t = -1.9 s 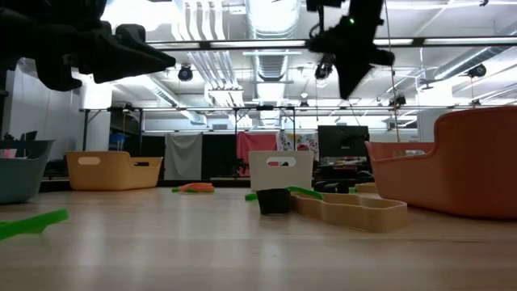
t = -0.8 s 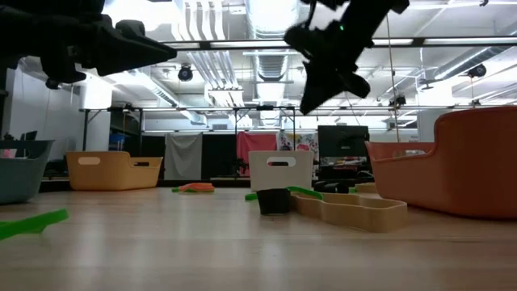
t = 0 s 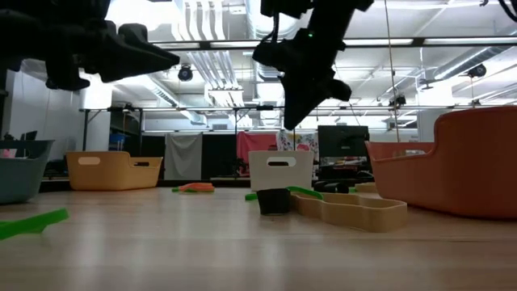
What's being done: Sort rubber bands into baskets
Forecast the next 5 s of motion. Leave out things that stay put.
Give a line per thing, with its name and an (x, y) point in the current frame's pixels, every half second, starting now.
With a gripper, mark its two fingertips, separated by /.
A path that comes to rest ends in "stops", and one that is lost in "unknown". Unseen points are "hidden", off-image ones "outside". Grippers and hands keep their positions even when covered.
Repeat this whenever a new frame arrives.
black rubber band: (323, 187) (323, 187) (323, 187) (323, 187) (323, 187) (323, 187) (323, 187) (323, 182) (323, 169) (323, 156) (290, 126)
robot's right gripper: (288, 128)/(288, 128) (301, 142)/(301, 142) (324, 163)/(324, 163) (351, 161)/(352, 161) (329, 160)/(330, 161) (317, 175)/(330, 175) (316, 179)/(333, 178) (313, 189)/(329, 187) (318, 189)/(326, 188) (327, 180)/(327, 180) (286, 128)/(286, 128)

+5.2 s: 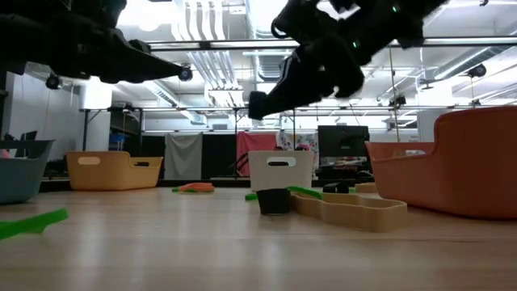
black rubber band: (258, 105) (231, 104) (221, 120) (222, 121) (223, 122) (223, 121) (218, 118) (209, 107) (190, 111) hidden hidden
robot's left gripper: (179, 70)/(173, 69) (188, 75)/(182, 67) (204, 103)/(205, 97) (230, 112)/(233, 108) (231, 110)/(232, 109) (230, 107)/(230, 107) (218, 106)/(218, 106) (215, 95)/(215, 95) (204, 100)/(204, 100) (15, 79)/(15, 79) outside
robot's right gripper: (254, 114)/(254, 114) (225, 116)/(225, 116) (216, 132)/(216, 132) (216, 135)/(216, 135) (218, 139)/(218, 138) (219, 141)/(221, 136) (221, 149)/(225, 137) (210, 128)/(218, 117) (221, 146)/(230, 130) (224, 150)/(233, 134) (223, 150)/(233, 134)

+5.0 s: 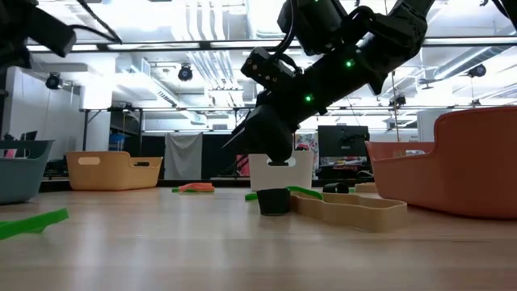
green rubber band: (270, 196) (270, 196) (270, 196) (270, 196) (270, 196) (270, 196) (270, 196) (270, 195) (270, 195) (257, 166) (249, 124)
robot's left gripper: outside (101, 85)/(95, 77) (161, 87)/(149, 84) (161, 73)/(154, 68) (159, 34)/(155, 31) (158, 36)/(156, 33) (160, 31)/(158, 27) (163, 39)/(161, 36) (165, 46)/(163, 43) stops
robot's right gripper: (223, 150)/(233, 134) (222, 147)/(232, 132) (227, 145)/(231, 132) (281, 165)/(276, 160) (286, 152)/(280, 149) (266, 165)/(263, 162) (277, 200)/(274, 193) (273, 202)/(271, 196) (272, 198)/(272, 198) (255, 170)/(255, 170) (244, 117)/(244, 116)

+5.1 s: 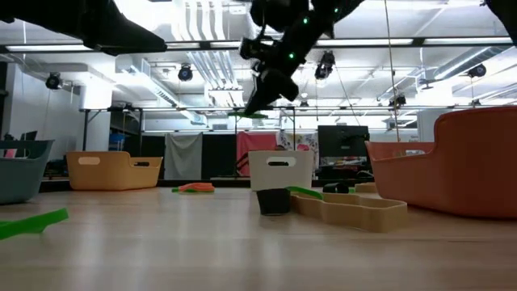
green rubber band: (248, 115) (281, 135) (283, 139) hidden hidden hidden hidden hidden hidden hidden hidden
robot's left gripper: (165, 47)/(163, 44) (165, 46)/(163, 43) (165, 47)/(164, 43) (165, 47)/(164, 42) (168, 45)/(167, 38) (175, 70)/(175, 64) (181, 82)/(181, 81) (144, 110)/(131, 99) (154, 135)/(140, 129) (223, 108)/(210, 105) (288, 130)/(277, 131)
robot's right gripper: (248, 114)/(248, 114) (286, 140)/(286, 139) (277, 135)/(277, 135) (275, 133)/(278, 134) (265, 116)/(263, 121) (294, 109)/(288, 116) (311, 98)/(309, 103) (312, 105)/(311, 109) (312, 103)/(311, 107) (340, 79)/(336, 84) (369, 73)/(366, 78)

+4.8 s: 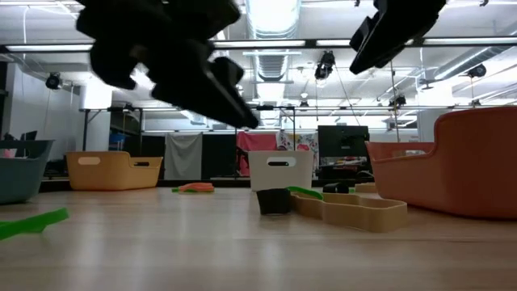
large tan rubber band: (348, 211) (348, 211) (348, 211) (352, 208) (338, 170) (278, 116) (206, 111) (133, 107) (125, 131) (127, 146) (124, 156)
green rubber band: (304, 194) (304, 194) hidden hidden hidden (300, 176) (293, 188) (287, 200) stops
robot's left gripper: (255, 124)/(244, 124) (314, 154)/(302, 158) (325, 191)/(312, 197) (324, 215)/(317, 219) (310, 164)/(310, 164) (262, 45)/(262, 45) (183, 46)/(183, 46) (137, 76)/(137, 76) (127, 116)/(127, 116) (129, 126)/(129, 126) (127, 140)/(127, 140)
robot's right gripper: (358, 65)/(353, 71) (398, 78)/(394, 85) (401, 70)/(397, 76) (398, 70)/(394, 76) (391, 74)/(387, 79) (377, 82)/(375, 86) (364, 79)/(364, 82) (358, 76)/(358, 78) (356, 75)/(356, 78) (356, 76)/(356, 78) (358, 81)/(358, 82)

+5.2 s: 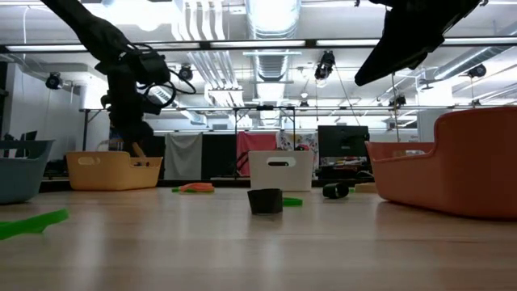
robot's left gripper: (129, 142)/(129, 142) (129, 134)/(133, 139) (178, 97)/(180, 97) (186, 64)/(186, 63) (174, 25)/(170, 24) (173, 38)/(171, 39) (163, 54)/(166, 57) (151, 56)/(156, 59) stops
robot's right gripper: (358, 81)/(358, 82) (358, 80)/(358, 82) (341, 65)/(342, 67) (326, 60)/(326, 62) (299, 36)/(301, 40) (318, 68)/(322, 70) (316, 109)/(320, 110) (322, 161)/(325, 160) (325, 177)/(331, 175) (327, 188)/(335, 185) (324, 194)/(330, 192)

